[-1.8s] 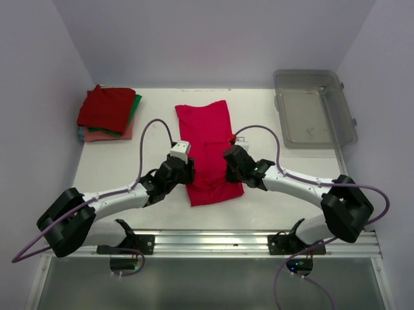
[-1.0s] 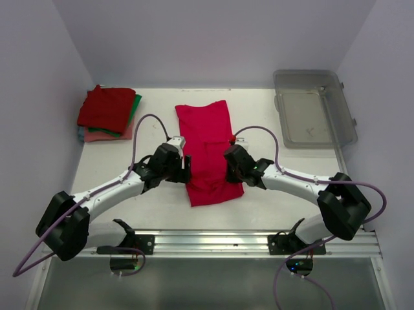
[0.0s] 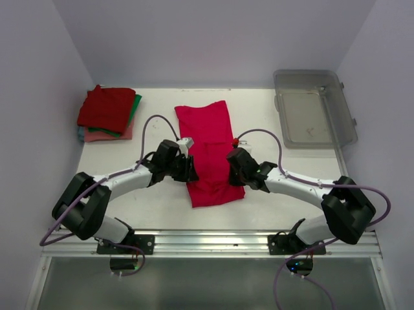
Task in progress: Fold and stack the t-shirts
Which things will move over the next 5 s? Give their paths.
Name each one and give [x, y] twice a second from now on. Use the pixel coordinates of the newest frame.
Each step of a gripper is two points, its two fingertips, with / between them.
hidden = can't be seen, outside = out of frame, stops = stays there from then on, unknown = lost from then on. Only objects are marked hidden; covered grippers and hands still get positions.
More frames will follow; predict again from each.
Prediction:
crimson t-shirt: [209, 154] [209, 154] [209, 154] [209, 153] [209, 149] [209, 146] [209, 145] [209, 145] [209, 146] [208, 153] [207, 163]
robot's left gripper: [193, 177]/[198, 178] [193, 178]/[198, 178] [193, 183]/[193, 183] [193, 177]/[193, 177] [195, 161]/[195, 161] [175, 132]/[193, 133] [171, 125]/[190, 127] [215, 165]/[217, 165] [213, 174]/[213, 174] [207, 189]/[207, 189] [195, 182]/[208, 184]
robot's right gripper: [230, 179]/[230, 179] [231, 178]/[231, 178] [231, 179]/[231, 179] [231, 177]/[231, 177] [229, 162]/[229, 162] [218, 129]/[237, 130] [232, 134]/[251, 135] [233, 157]/[233, 157] [228, 162]/[228, 162] [234, 175]/[234, 175] [236, 180]/[246, 181]

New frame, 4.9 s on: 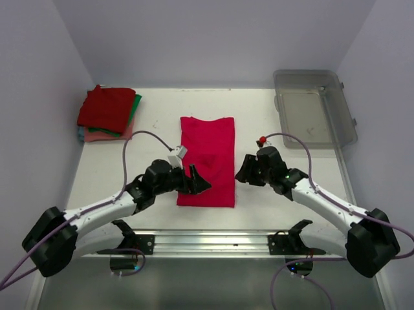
crimson t-shirt: [207, 163] [206, 165] [203, 169] [204, 168] [206, 167] [207, 166] [207, 163] [206, 152] [206, 144] [206, 134] [206, 136]
robot's left gripper: [198, 183]/[210, 185] [179, 202]/[195, 201] [167, 204]/[182, 202] [169, 211]/[182, 208] [180, 210]/[185, 209] [189, 209]/[189, 209] [185, 205]/[185, 205] [184, 168]/[184, 168] [181, 128]/[181, 128] [162, 104]/[180, 99] [169, 121]/[186, 118]
robot's right gripper: [236, 177]/[245, 179] [234, 202]/[243, 205] [231, 203]/[239, 206] [229, 204]/[237, 207] [228, 204]/[235, 207] [233, 205]/[233, 205] [236, 199]/[236, 199] [232, 160]/[232, 160] [226, 116]/[226, 116] [218, 99]/[236, 102] [225, 105]/[244, 107]

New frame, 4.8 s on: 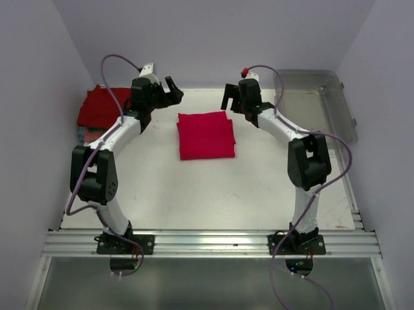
crimson t-shirt: [206, 136] [206, 136] [206, 136] [210, 137] [212, 138] [214, 139] [199, 130] [142, 97] [97, 73] [111, 102] [112, 104]
robot's left gripper: [164, 97]/[182, 94] [172, 137]/[188, 133] [182, 138]/[195, 134] [193, 140]/[206, 137] [195, 140]/[208, 137] [209, 142]/[209, 142] [198, 133]/[199, 133] [140, 89]/[141, 88] [99, 78]/[100, 77] [110, 110]/[110, 109] [94, 100]/[96, 81]
robot's right gripper: [224, 104]/[243, 106] [224, 125]/[243, 127] [222, 128]/[239, 130] [226, 134]/[230, 135] [228, 136]/[228, 136] [228, 136]/[228, 136] [225, 131]/[242, 133] [233, 140]/[251, 142] [235, 147]/[253, 148] [236, 153]/[255, 155] [236, 156]/[254, 158]

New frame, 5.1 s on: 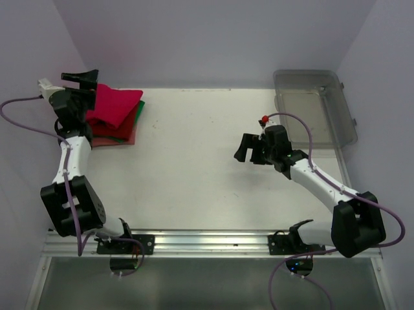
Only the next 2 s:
robot's left gripper: [94, 91]/[96, 72] [109, 83]/[109, 83] [121, 105]/[121, 105] [138, 89]/[150, 88] [167, 135]/[180, 142]

